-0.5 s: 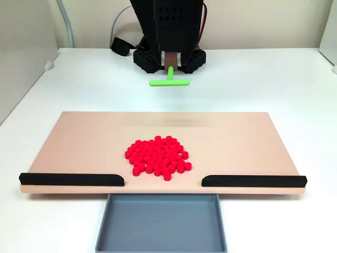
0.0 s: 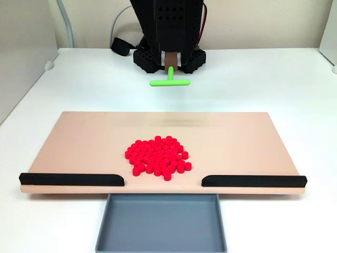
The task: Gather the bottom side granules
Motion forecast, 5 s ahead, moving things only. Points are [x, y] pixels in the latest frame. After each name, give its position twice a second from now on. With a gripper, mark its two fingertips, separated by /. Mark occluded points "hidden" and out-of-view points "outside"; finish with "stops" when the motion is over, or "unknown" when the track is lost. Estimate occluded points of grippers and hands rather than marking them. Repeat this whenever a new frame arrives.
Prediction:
green T-shaped tool with brown handle: [171, 71] [171, 71] [171, 71] [171, 71] [169, 71] [169, 80] [169, 93] [162, 107] [162, 113] [162, 116] [162, 119]
gripper: [164, 63]/[174, 63] [164, 63]/[174, 63] [164, 63]/[174, 63] [164, 63]/[174, 63] [163, 63]/[172, 63] [162, 69]/[172, 69] [162, 84]/[172, 84] [156, 99]/[165, 99] [156, 106]/[165, 106] [156, 110]/[165, 110] [156, 112]/[165, 113]

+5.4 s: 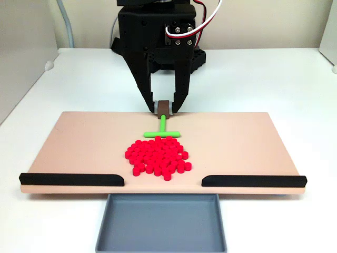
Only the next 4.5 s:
green T-shaped tool with brown handle: [163, 121] [163, 123] [163, 126] [163, 128] [162, 131] [162, 131] [163, 118] [166, 95] [165, 81] [163, 81]
gripper: [157, 114]/[166, 115] [157, 116]/[166, 116] [157, 120]/[166, 121] [156, 125]/[166, 126] [156, 128]/[165, 129] [157, 128]/[166, 129] [158, 123]/[167, 123] [163, 93]/[172, 94] [159, 73]/[169, 74] [157, 74]/[167, 74]

